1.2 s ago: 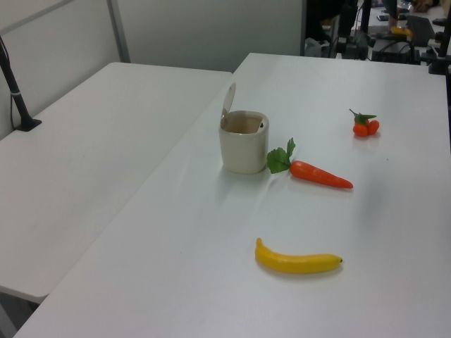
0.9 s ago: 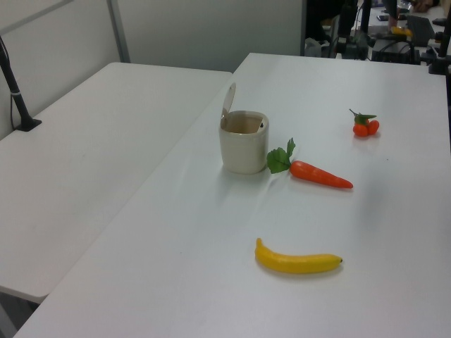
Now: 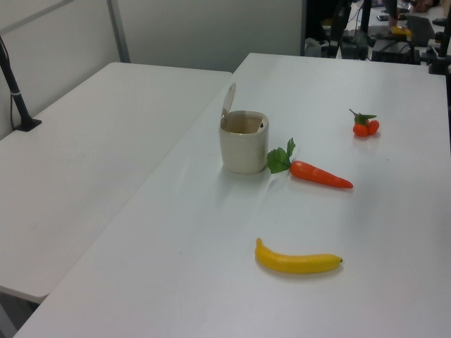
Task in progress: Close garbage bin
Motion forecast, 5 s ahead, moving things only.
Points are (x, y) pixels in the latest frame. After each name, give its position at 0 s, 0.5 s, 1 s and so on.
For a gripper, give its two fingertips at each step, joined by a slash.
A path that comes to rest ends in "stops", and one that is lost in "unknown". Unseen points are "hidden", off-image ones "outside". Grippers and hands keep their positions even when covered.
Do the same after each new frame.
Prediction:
cream garbage bin lid: (228, 104) (228, 104) (228, 104) (228, 104) (228, 104) (228, 104) (229, 105) (233, 108) (239, 114) (242, 119) (244, 122)
gripper: (334, 49)/(331, 55) (327, 56)/(327, 56) (306, 60)/(306, 60) (270, 52)/(270, 52) (235, 64)/(235, 64) (217, 79)/(217, 79) (219, 84)/(219, 85) (232, 93)/(232, 93) (248, 103)/(248, 104) (255, 115)/(255, 115) (257, 120)/(257, 120)

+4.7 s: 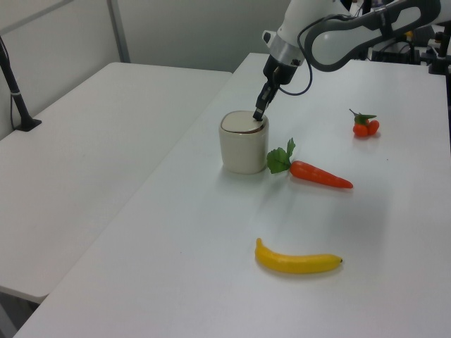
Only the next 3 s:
gripper: (257, 118)/(257, 118) (258, 121)/(257, 121) (258, 122)/(258, 122) (258, 119)/(258, 119) (277, 95)/(275, 98) (323, 63)/(313, 73) (341, 55)/(328, 64)

